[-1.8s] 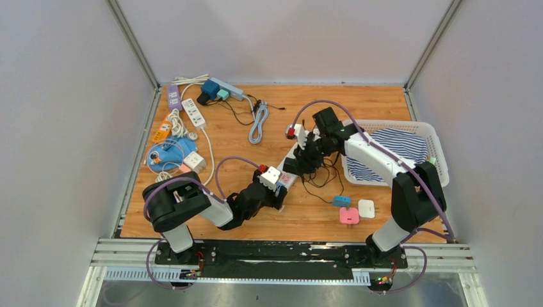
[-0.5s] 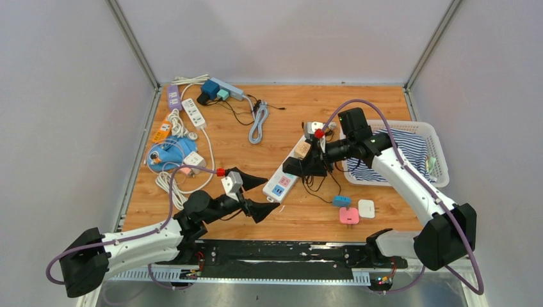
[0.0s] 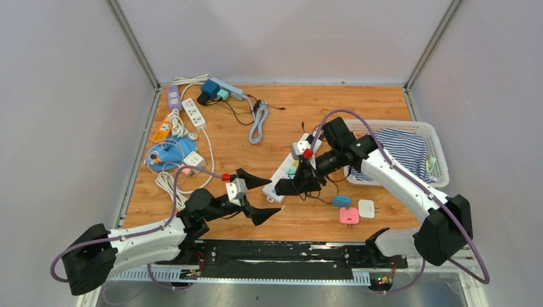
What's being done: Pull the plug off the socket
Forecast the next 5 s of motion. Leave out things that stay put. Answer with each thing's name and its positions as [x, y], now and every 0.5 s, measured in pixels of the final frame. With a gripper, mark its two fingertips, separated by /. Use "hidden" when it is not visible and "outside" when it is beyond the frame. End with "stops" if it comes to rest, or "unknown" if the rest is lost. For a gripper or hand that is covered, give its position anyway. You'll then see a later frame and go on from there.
black power adapter: [286, 187] [284, 194] [284, 194] [286, 194] [275, 190] [257, 173] [233, 151] [202, 129] [175, 114] [167, 114] [199, 129]
robot's left gripper: [272, 181]/[281, 207] [280, 186]/[286, 205] [285, 192]/[288, 201] [283, 191]/[285, 198] [269, 188]/[271, 193] [255, 169]/[259, 174] [224, 148]/[230, 153] [198, 126]/[207, 130] [169, 112]/[180, 114] [161, 112]/[172, 114] [195, 125]/[205, 129]
robot's right gripper: [294, 192]/[291, 184] [292, 198]/[289, 190] [292, 199]/[289, 192] [294, 204]/[288, 185] [303, 190]/[299, 169] [303, 179]/[302, 158] stops

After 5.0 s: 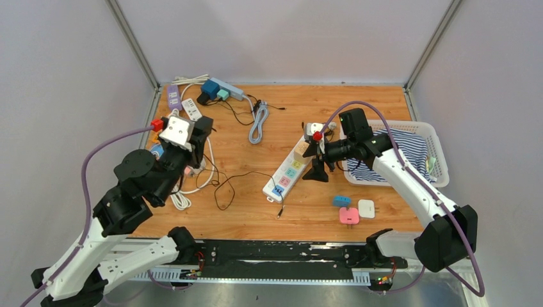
black power adapter: [202, 130] [252, 173] [264, 183] [276, 189] [281, 190] [284, 191] [285, 191] [286, 190] stops
robot's left gripper: [198, 127]/[207, 131] [248, 170]/[254, 175] [260, 181]/[265, 185] [273, 188]/[276, 194] [277, 187]/[281, 193] [280, 187]/[284, 194] [273, 176]/[283, 195] [248, 177]/[264, 192] [234, 185]/[254, 189] [229, 189]/[247, 187] [233, 191]/[247, 188]
robot's right gripper: [303, 177]/[303, 157] [303, 177]/[304, 156] [302, 184]/[300, 164] [297, 192]/[292, 173] [291, 200]/[286, 181] [287, 198]/[284, 190] [289, 198]/[286, 190] [294, 195]/[292, 187] stops

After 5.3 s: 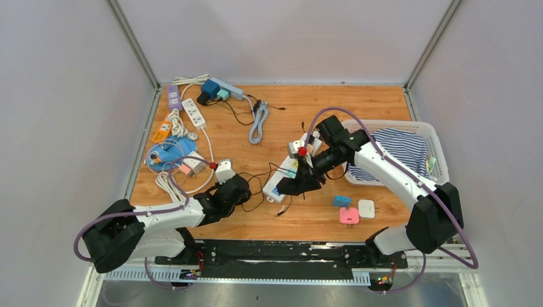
black power adapter: [288, 187] [288, 186] [294, 183] [316, 167] [344, 157] [362, 159] [361, 192] [366, 199] [364, 199] stops
robot's left gripper: [239, 190]/[244, 189] [241, 184]/[241, 184] [242, 175]/[242, 175] [264, 151]/[264, 151] [319, 143]/[319, 143] [331, 162]/[331, 162] [329, 194]/[329, 194] [340, 205]/[340, 205] [342, 202]/[342, 202] [338, 197]/[338, 198] [336, 194]/[340, 199]
robot's right gripper: [296, 192]/[294, 185] [296, 192]/[294, 185] [303, 187]/[301, 178] [327, 167]/[327, 158] [350, 155]/[354, 146] [368, 168]/[373, 160] [368, 201]/[371, 194] [373, 208]/[376, 202] [371, 206]/[374, 200] [367, 206]/[370, 201] [368, 206]/[375, 193]

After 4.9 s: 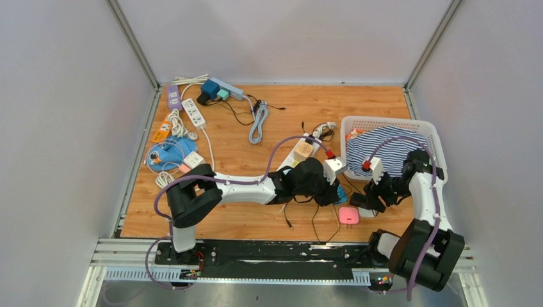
robot's left gripper: [336, 195]/[339, 199] [327, 182]/[335, 193] [290, 154]/[308, 174] [275, 141]/[296, 160] [275, 124]/[298, 145] [273, 136]/[292, 157] [269, 141]/[287, 162] [263, 147]/[281, 168] [269, 146]/[288, 164] [273, 152]/[290, 170] [276, 154]/[295, 171]
robot's right gripper: [367, 206]/[374, 194] [371, 200]/[380, 185] [362, 184]/[370, 169] [336, 171]/[340, 153] [337, 173]/[342, 155] [338, 173]/[344, 157] [345, 171]/[351, 155] stops

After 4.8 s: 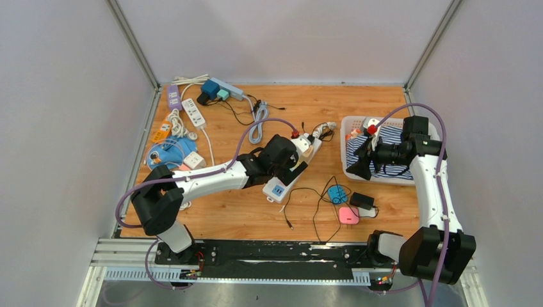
white power strip with coloured sockets: [293, 168] [293, 168] [293, 168] [293, 168] [293, 168] [292, 167] [290, 169] [286, 174] [282, 179] [280, 182] [279, 182]
beige cube plug: [303, 151] [303, 151] [303, 151] [303, 151] [303, 151] [304, 151] [304, 155] [301, 163] [298, 171] [295, 175] [294, 175]
robot's left gripper: [274, 154]/[292, 172] [278, 155]/[296, 172] [281, 157]/[299, 174] [280, 157]/[297, 174] [281, 159]/[298, 174] [283, 163]/[298, 178] [283, 163]/[295, 179] [276, 172]/[281, 190] [276, 172]/[281, 190] [273, 176]/[278, 194] [272, 176]/[277, 195]
robot's right gripper: [347, 169]/[353, 154] [346, 170]/[353, 154] [346, 170]/[353, 155] [346, 170]/[353, 155] [346, 170]/[353, 155] [346, 170]/[353, 155] [346, 170]/[353, 155] [339, 174]/[343, 157] [323, 168]/[317, 149] [313, 171]/[307, 154] [311, 174]/[306, 158]

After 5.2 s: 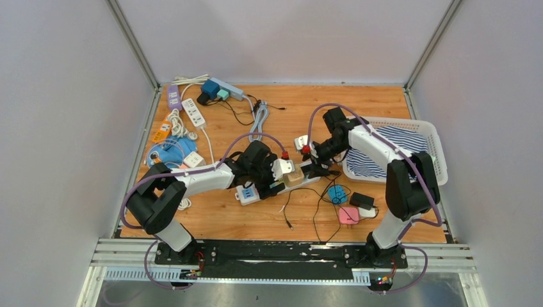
robot's left gripper: [272, 175]/[277, 194] [271, 174]/[276, 193] [271, 174]/[277, 193] [272, 169]/[278, 191] [266, 159]/[274, 183] [260, 157]/[272, 181] [270, 166]/[280, 189] [277, 159]/[284, 182] [283, 165]/[287, 184] [284, 166]/[288, 180] [287, 166]/[290, 181]
robot's right gripper: [308, 178]/[303, 161] [307, 179]/[302, 165] [306, 178]/[302, 165] [306, 177]/[302, 165] [305, 176]/[302, 166] [304, 175]/[302, 169] stops

